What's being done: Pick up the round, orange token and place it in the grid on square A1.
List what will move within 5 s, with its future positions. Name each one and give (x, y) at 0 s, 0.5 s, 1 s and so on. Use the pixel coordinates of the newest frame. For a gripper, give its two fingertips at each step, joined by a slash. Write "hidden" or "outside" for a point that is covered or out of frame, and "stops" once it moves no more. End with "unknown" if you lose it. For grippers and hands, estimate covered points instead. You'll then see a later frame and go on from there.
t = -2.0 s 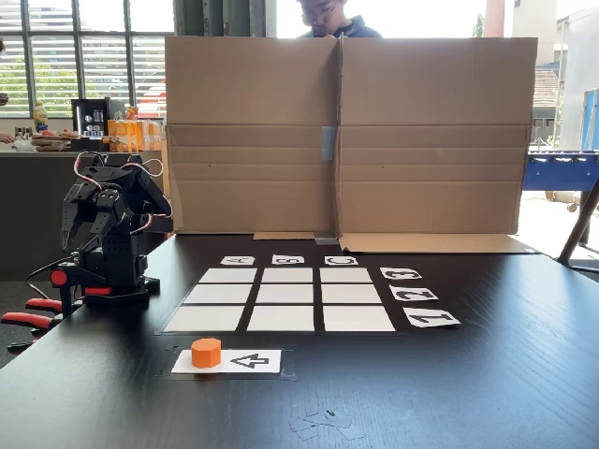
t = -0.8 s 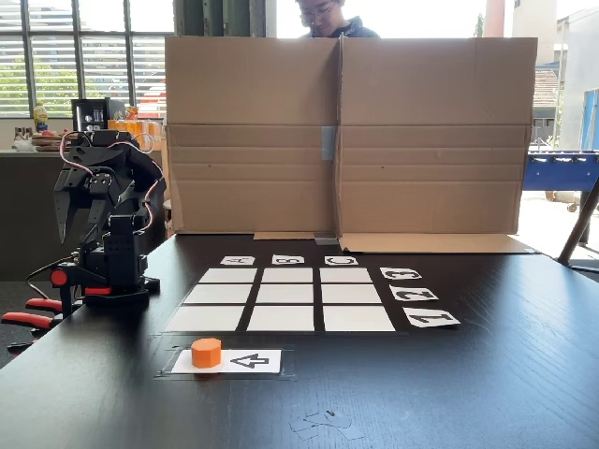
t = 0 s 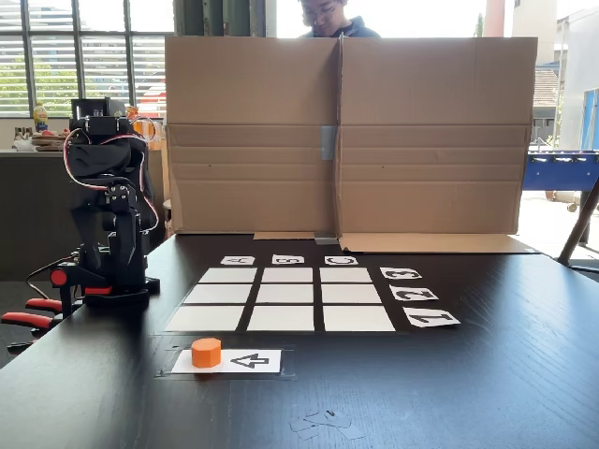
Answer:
orange octagonal token: (206, 353) (206, 353) (206, 353) (206, 353) (206, 353) (206, 353) (206, 353) (206, 353) (206, 350) (203, 335) (192, 290)
black robot gripper: (87, 262)/(123, 263) (131, 283)/(170, 279) (156, 299)/(200, 291) (170, 320)/(217, 313) (176, 336)/(223, 329) (181, 345)/(228, 336) (184, 353)/(230, 344) (185, 359)/(230, 352) (185, 356)/(223, 351) (185, 341)/(222, 336) (175, 298)/(212, 291)

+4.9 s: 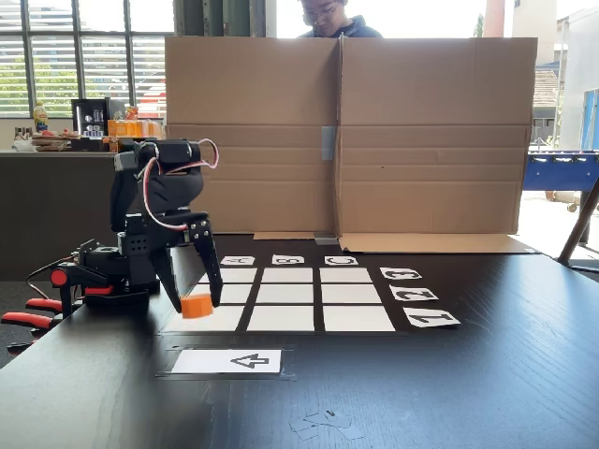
orange octagonal token: (197, 306) (179, 243) (176, 243) (181, 262) (189, 286) (198, 298) (202, 303) (203, 308) stops
black robot gripper: (180, 313)/(216, 307) (162, 250)/(197, 242) (161, 249)/(193, 243) (167, 268)/(195, 261) (176, 292)/(202, 285) (185, 304)/(212, 297) (190, 310)/(216, 302) (190, 314)/(216, 306) (191, 317)/(217, 309) (190, 318)/(227, 306) (192, 312)/(236, 297)

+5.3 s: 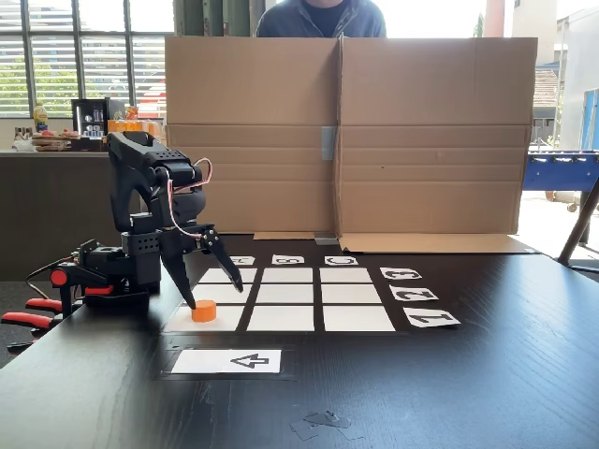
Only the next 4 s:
black robot gripper: (194, 309)/(241, 292) (154, 239)/(207, 224) (85, 207)/(127, 200) (61, 230)/(82, 229) (64, 271)/(69, 271) (64, 291)/(69, 292) stops

